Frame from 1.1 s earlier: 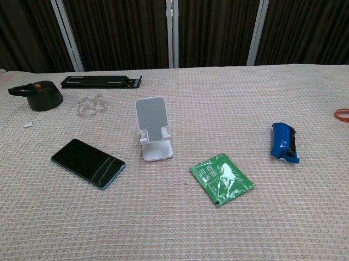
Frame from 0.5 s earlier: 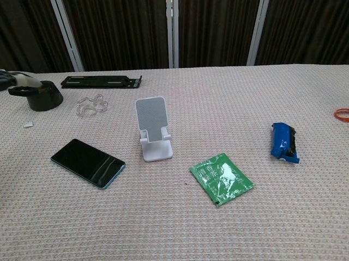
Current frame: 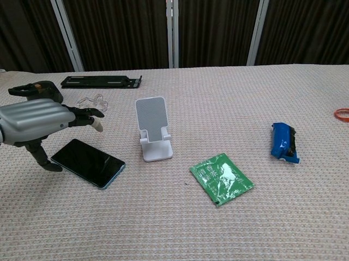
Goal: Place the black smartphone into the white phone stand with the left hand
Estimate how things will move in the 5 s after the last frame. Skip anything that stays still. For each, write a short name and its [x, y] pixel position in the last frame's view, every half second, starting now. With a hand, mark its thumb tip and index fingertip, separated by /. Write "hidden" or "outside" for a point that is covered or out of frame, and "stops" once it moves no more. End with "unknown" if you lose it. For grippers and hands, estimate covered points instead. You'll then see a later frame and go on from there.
black smartphone: [88, 164] [87, 164] [83, 167] [73, 145] [81, 91] [128, 80] [134, 96] [138, 99] [143, 101] [144, 104] [144, 104]
silver five-fingered robot hand: [61, 169]/[101, 130] [63, 177]/[102, 143] [70, 182]/[100, 156] [58, 161]/[67, 141] [65, 105]/[74, 85] [110, 88]/[125, 82] [117, 103]/[137, 100] [120, 103]/[145, 101] [125, 104]/[152, 102] [124, 98]/[184, 85] outside

